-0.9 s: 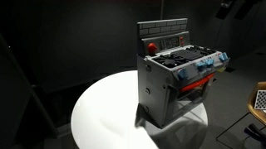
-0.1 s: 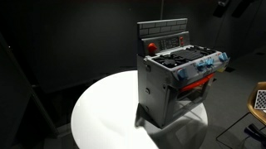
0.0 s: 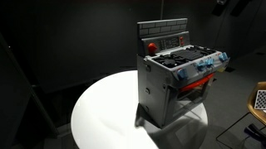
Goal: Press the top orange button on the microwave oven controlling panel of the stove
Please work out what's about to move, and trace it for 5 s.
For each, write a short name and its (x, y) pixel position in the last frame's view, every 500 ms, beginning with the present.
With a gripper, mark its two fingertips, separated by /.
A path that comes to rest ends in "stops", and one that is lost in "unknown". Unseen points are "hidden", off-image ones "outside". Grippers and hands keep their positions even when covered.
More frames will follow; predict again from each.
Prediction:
robot gripper: (215, 14)/(234, 15) (204, 7)/(223, 8) (193, 12)/(213, 11) (189, 20)/(208, 19) (191, 27)/(210, 26) (192, 33)/(210, 32) (191, 35)/(208, 34) (190, 36)/(207, 36) (188, 38)/(205, 37) (186, 39)/(202, 38) (184, 39)/(200, 39)

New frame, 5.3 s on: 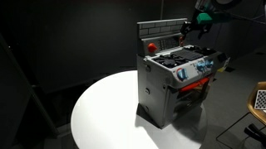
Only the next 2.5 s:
robot gripper: (183, 40)/(199, 39) (182, 40)/(198, 39) (182, 40)/(199, 38) (189, 36)/(206, 35) (203, 37)/(221, 36) (218, 37)/(235, 35)

